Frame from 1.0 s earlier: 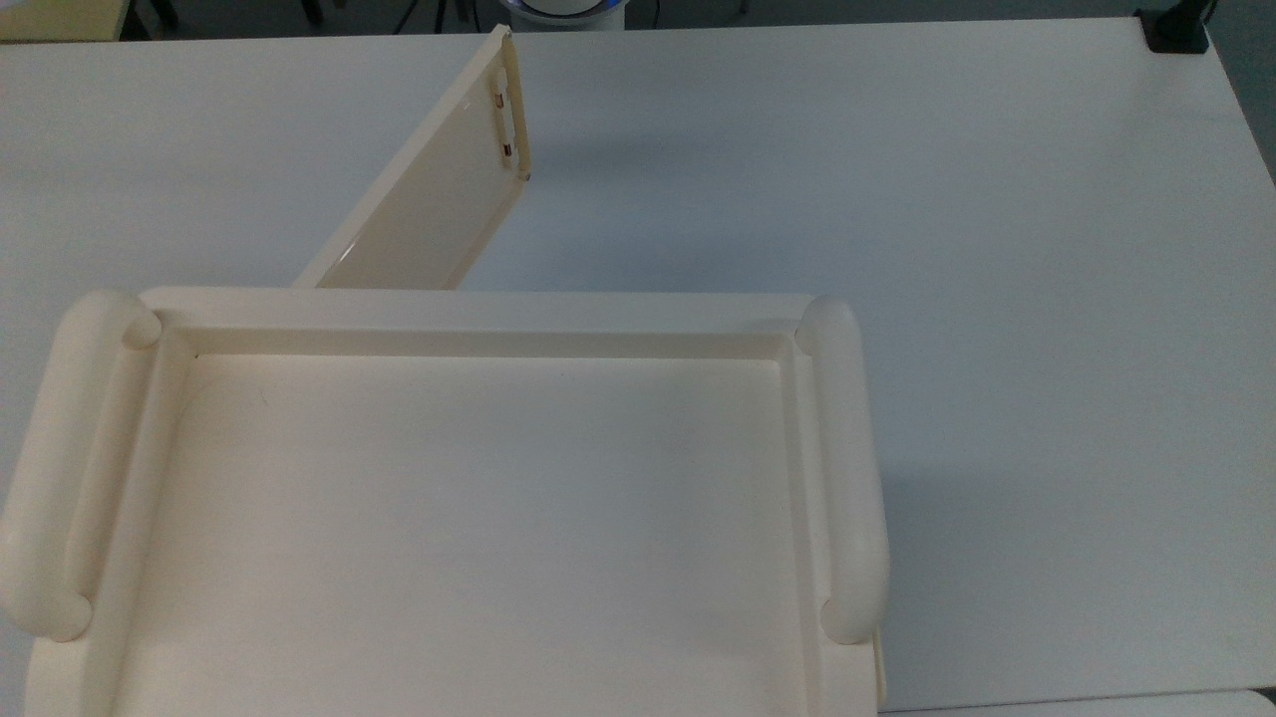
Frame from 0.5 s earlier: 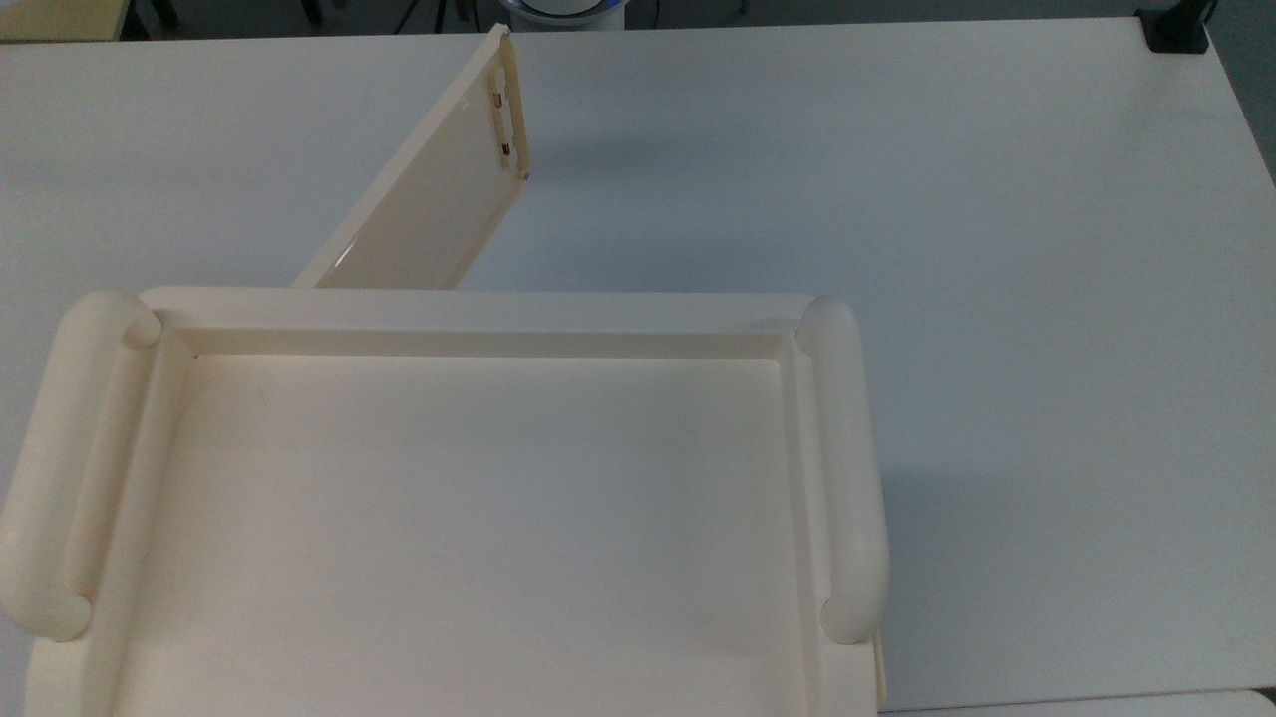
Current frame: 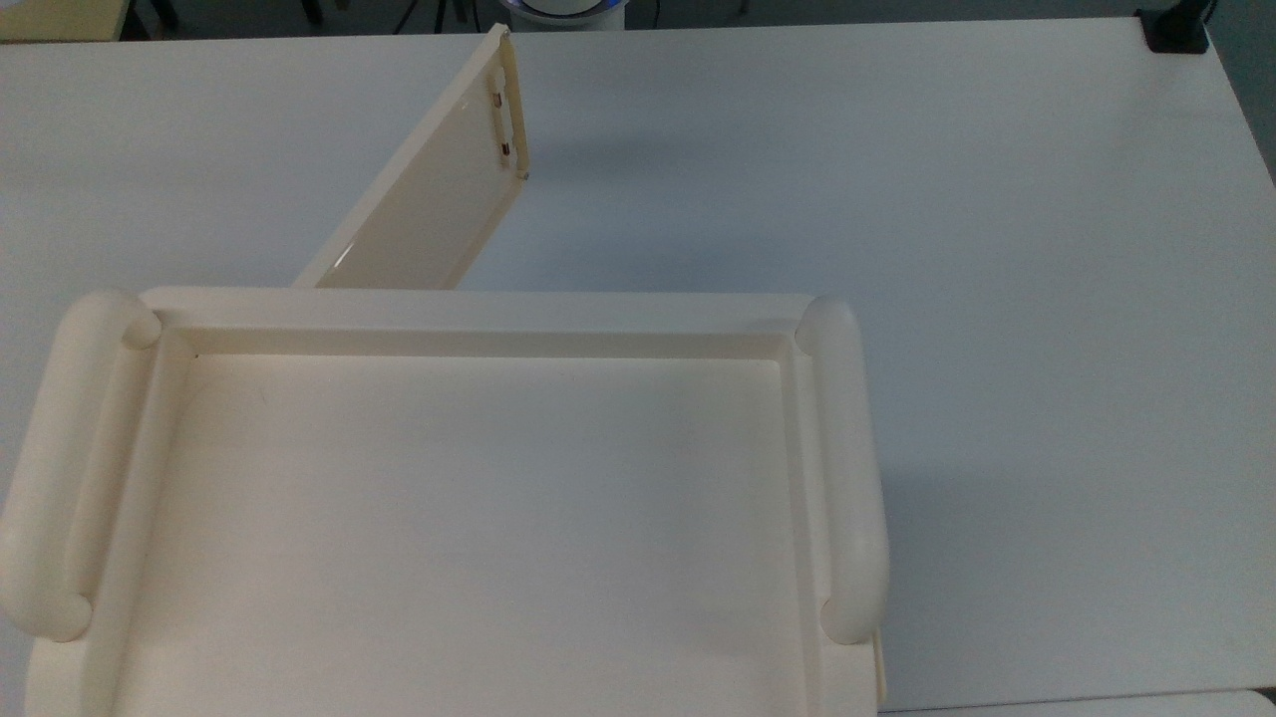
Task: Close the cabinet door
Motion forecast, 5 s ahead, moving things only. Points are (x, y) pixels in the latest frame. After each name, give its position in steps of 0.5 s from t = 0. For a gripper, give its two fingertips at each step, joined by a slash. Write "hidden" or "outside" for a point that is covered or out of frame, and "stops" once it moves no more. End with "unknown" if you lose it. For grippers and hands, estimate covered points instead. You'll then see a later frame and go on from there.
cream cabinet door: (407, 243) (407, 243) (407, 243) (407, 243) (430, 259) (493, 318) hidden hidden hidden hidden hidden
gripper: (358, 6)/(466, 18) (401, 24)/(445, 23) (440, 71)/(445, 69) (439, 129)/(443, 127) (471, 192)/(476, 189) (560, 255)/(567, 252) (624, 360)/(632, 358) (612, 386)/(622, 384) (605, 351)/(613, 349) (528, 177)/(537, 175) (407, 123)/(491, 131)

